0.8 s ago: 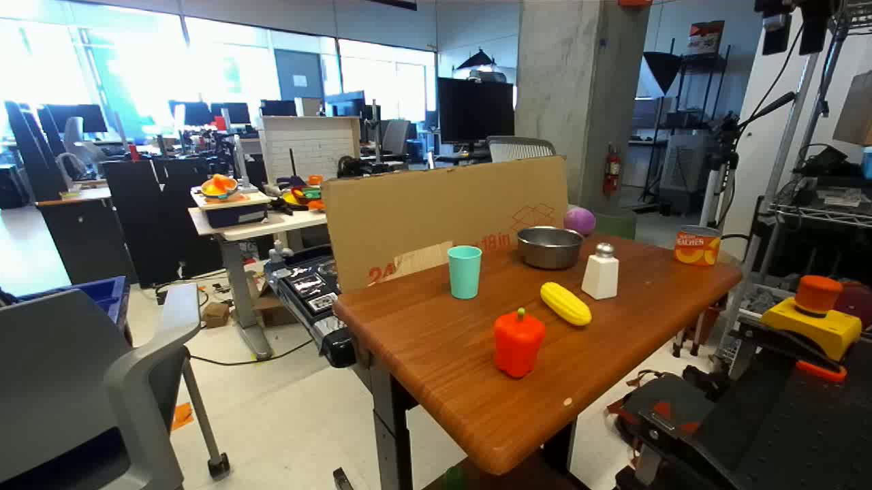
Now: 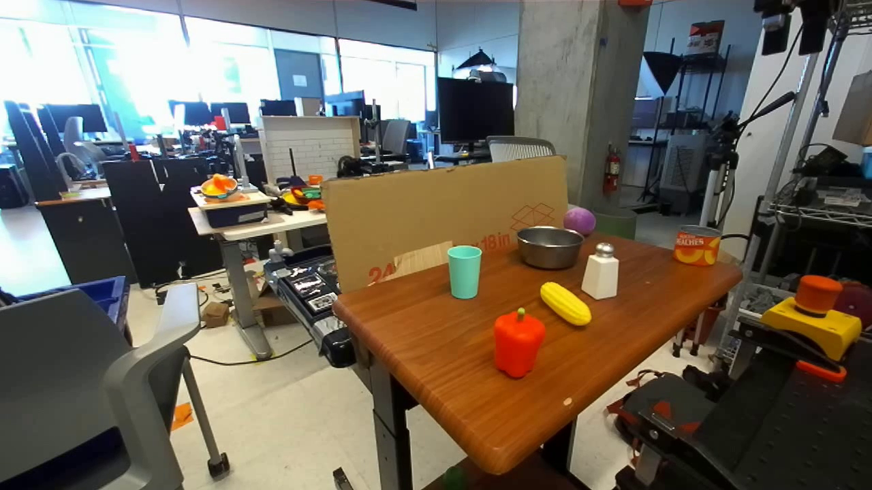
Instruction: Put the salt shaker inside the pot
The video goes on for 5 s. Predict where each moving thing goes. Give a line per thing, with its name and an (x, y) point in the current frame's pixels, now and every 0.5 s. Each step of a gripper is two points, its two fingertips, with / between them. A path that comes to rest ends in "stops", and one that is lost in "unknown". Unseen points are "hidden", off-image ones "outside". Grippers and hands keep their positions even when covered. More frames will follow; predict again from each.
white salt shaker with silver cap: (601, 274) (601, 274) (601, 274) (601, 274) (601, 274) (601, 274) (600, 251) (598, 178) (573, 166) (556, 194) (555, 225)
gripper: (812, 53)/(778, 54) (740, 94)/(702, 99) (658, 164)/(617, 176) (632, 216)/(591, 236) (641, 247)/(602, 273) (628, 260)/(599, 280) (613, 252)/(599, 262) (616, 172)/(601, 178) (589, 162)/(574, 165) (569, 193)/(554, 198) (566, 222)/(553, 228)

